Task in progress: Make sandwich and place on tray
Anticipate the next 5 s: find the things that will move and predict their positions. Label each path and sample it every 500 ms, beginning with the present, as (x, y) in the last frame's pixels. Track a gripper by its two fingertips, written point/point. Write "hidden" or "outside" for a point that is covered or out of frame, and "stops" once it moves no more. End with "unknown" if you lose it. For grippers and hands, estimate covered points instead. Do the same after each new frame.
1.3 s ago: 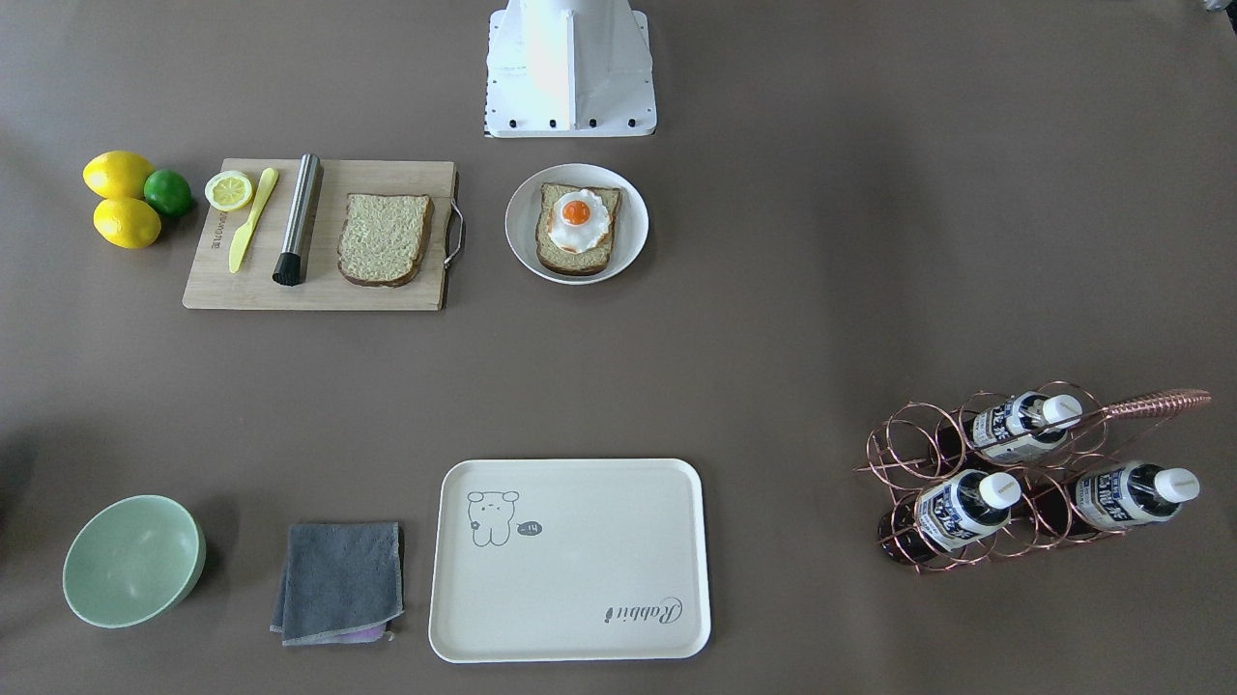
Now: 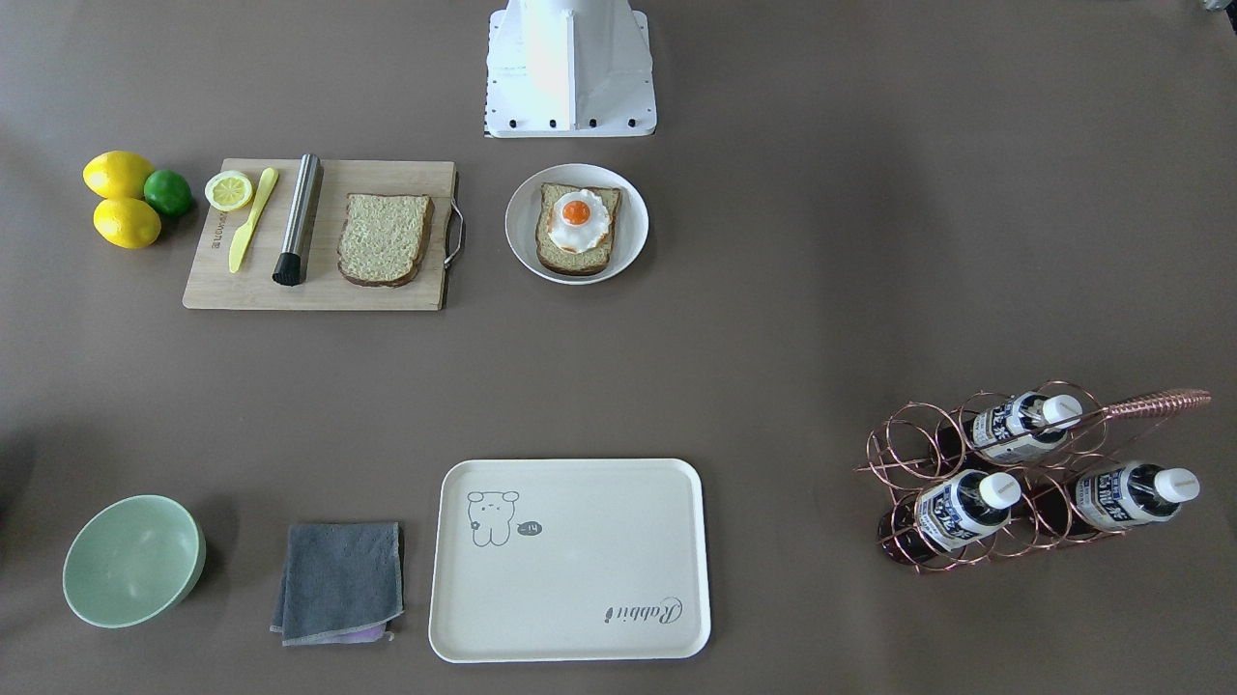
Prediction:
robot's right gripper: outside outside outside outside outside (180, 268)/(106, 282) (358, 249)/(292, 255) (375, 243)/(313, 247) (369, 243)/(314, 243) stops

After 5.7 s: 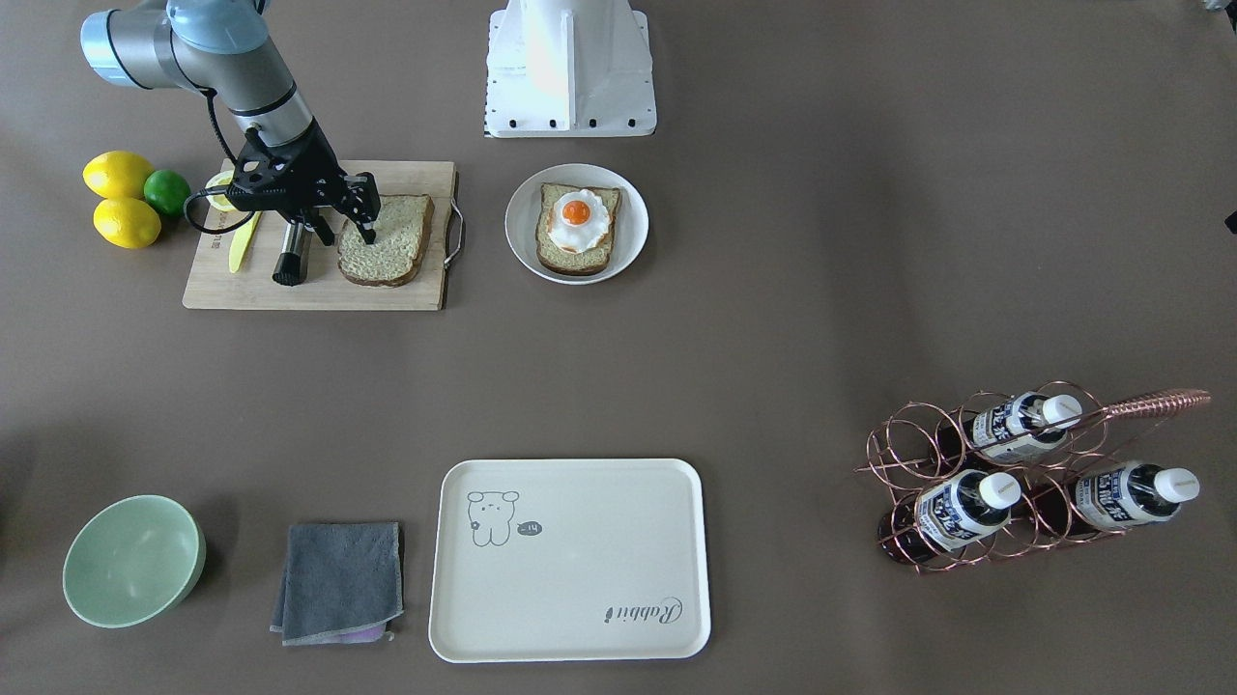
plain bread slice: (385, 239) (391, 235) (404, 229) (478, 201) (551, 173) (565, 176) (576, 181) (578, 195) (578, 211) stops
robot's right gripper: (370, 242)/(330, 244) (363, 241)/(349, 241) (362, 225)/(357, 226) (387, 208)/(383, 209) (513, 169)/(510, 170) (551, 161)/(548, 162) (549, 171)/(546, 171) (552, 191)/(549, 191) (548, 205)/(545, 205) stops

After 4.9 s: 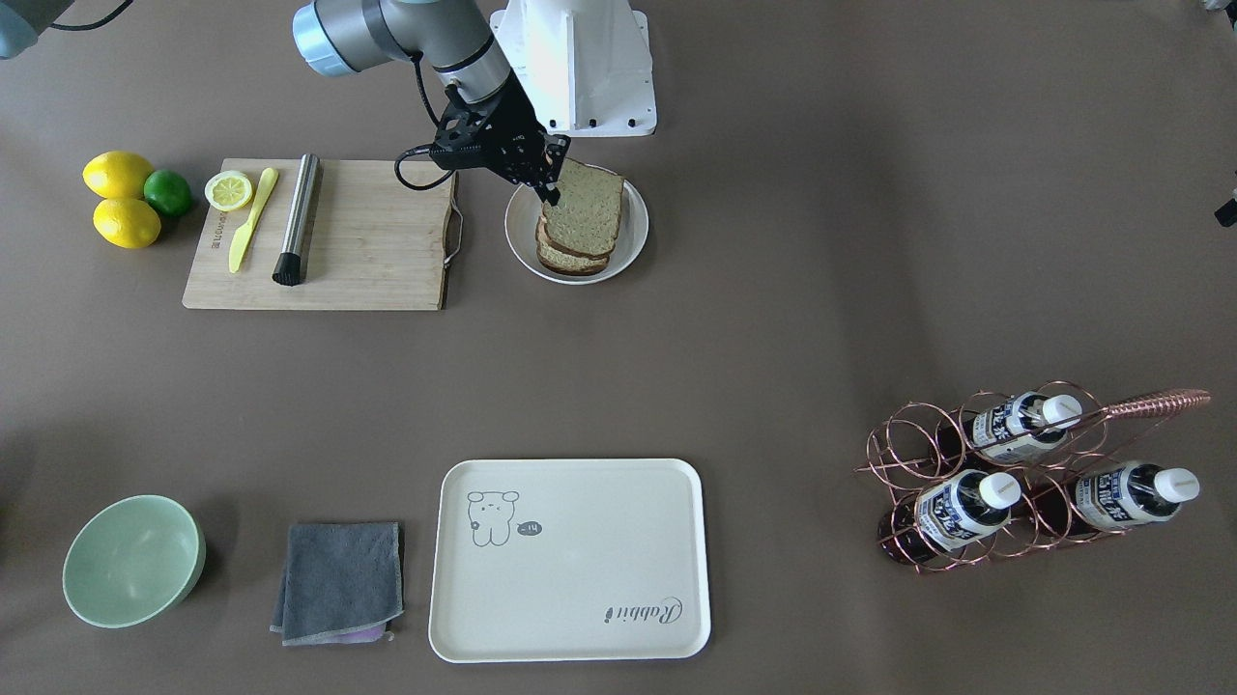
robot's left gripper: outside/(1214, 222) outside/(1215, 223) outside/(1214, 222) outside/(1214, 223) outside/(1215, 223) outside/(1203, 213) (1151, 232)/(1099, 212) (981, 235)/(930, 216) (798, 244)/(744, 225) (682, 238)/(623, 223) (674, 239)/(615, 225)
robot's right gripper: (555, 202)/(552, 202) (552, 204)/(549, 204) (552, 204)/(547, 204) (567, 201)/(533, 204) (570, 201)/(513, 208) (517, 242)/(456, 244) (390, 276)/(323, 276) (228, 284)/(153, 287) (85, 277)/(6, 283) outside outside

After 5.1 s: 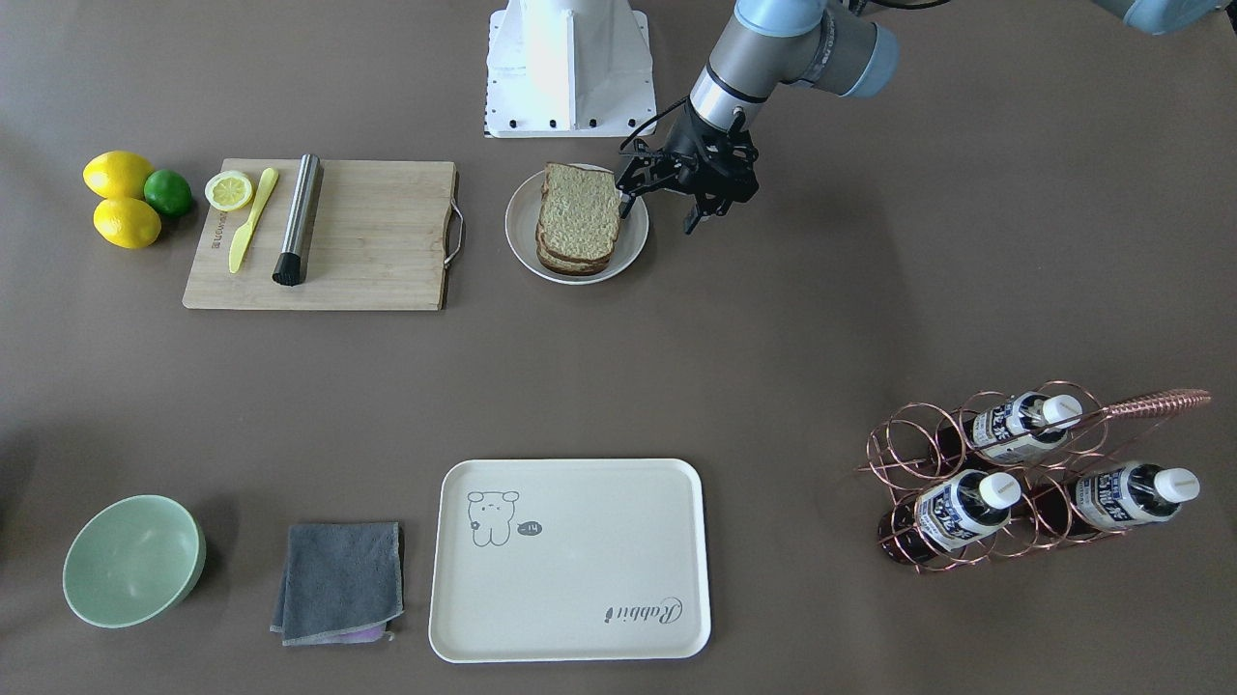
plain bread slice: (582, 214) (582, 214) (582, 214) (582, 214) (582, 214) (582, 214) (581, 213) (580, 210) (579, 209) (579, 231) (583, 289)
white round plate: (576, 224) (576, 224) (576, 224) (576, 224) (576, 224) (576, 224) (576, 223) (575, 221) (573, 222) (574, 244) (579, 300)
bread slice with egg topping: (576, 230) (576, 230) (576, 230) (576, 230) (576, 230) (576, 230) (576, 229) (575, 227) (573, 227) (574, 250) (578, 307)
robot's left gripper: (674, 240)/(615, 225) (681, 246)/(623, 233) (678, 266)/(630, 256) (661, 268)/(621, 258) (653, 258)/(620, 249) (653, 255)/(625, 247) (644, 243)/(620, 236) (635, 238)/(629, 236) (633, 238)/(632, 238) (643, 247)/(642, 246) (660, 281)/(658, 280)

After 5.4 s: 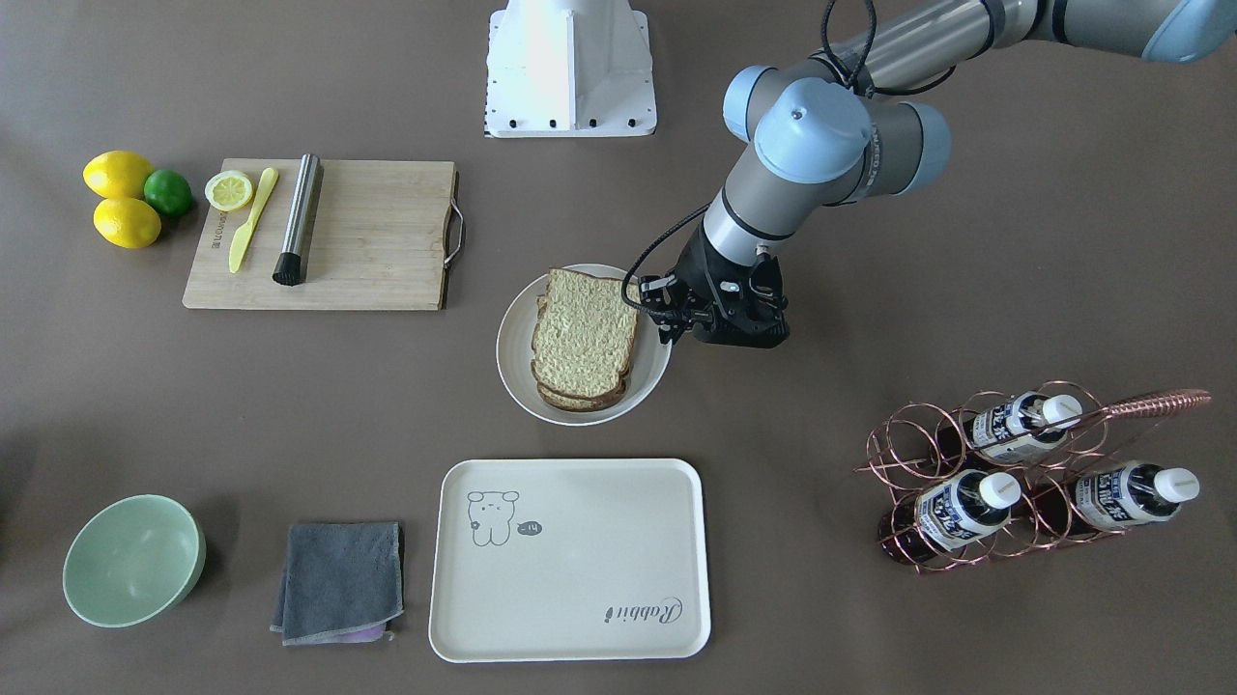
plain bread slice: (586, 334) (581, 414) (576, 494) (568, 552) (555, 558) stops
white round plate: (584, 344) (579, 421) (575, 498) (567, 553) (552, 558) stops
bread slice with egg topping: (582, 351) (577, 427) (573, 502) (566, 555) (551, 560) stops
robot's left gripper: (659, 342)/(657, 342) (664, 437)/(662, 437) (661, 502)/(659, 502) (641, 537)/(639, 538) (644, 534)/(608, 540) (686, 491)/(616, 498) (750, 364)/(686, 362) (890, 296)/(827, 285) (1118, 287)/(1048, 269) outside/(1208, 241) outside/(1234, 232)

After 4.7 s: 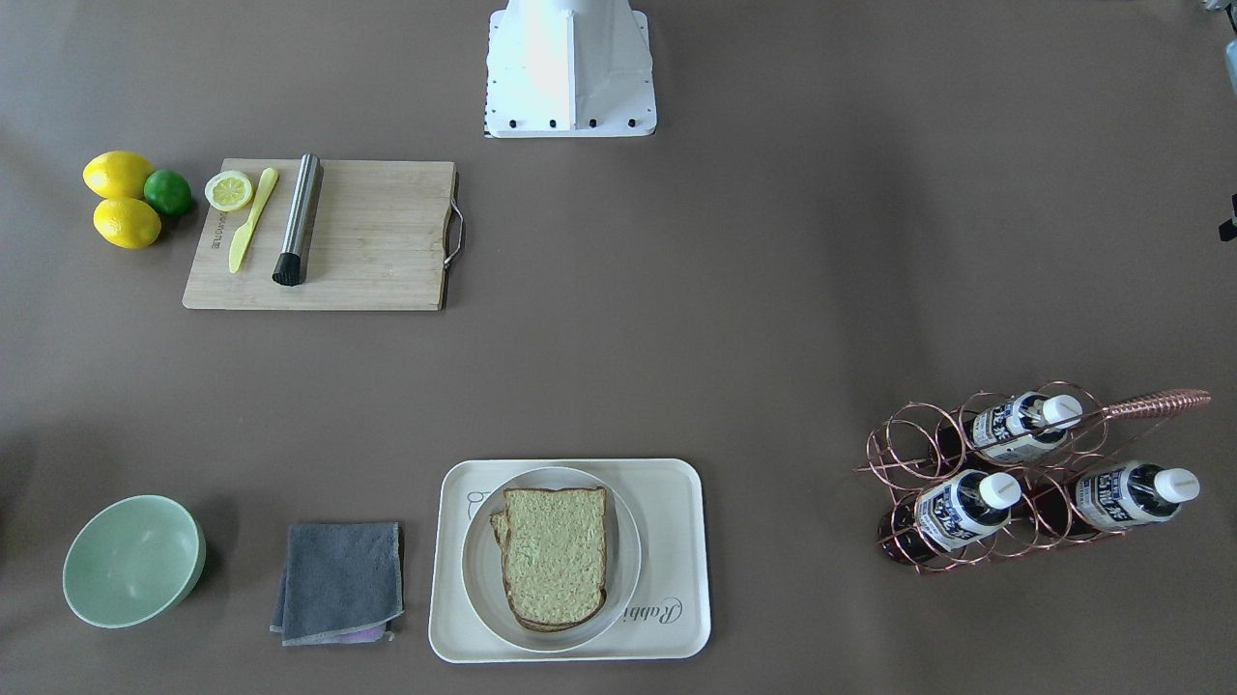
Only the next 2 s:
robot's left gripper: outside/(1218, 235) outside stops

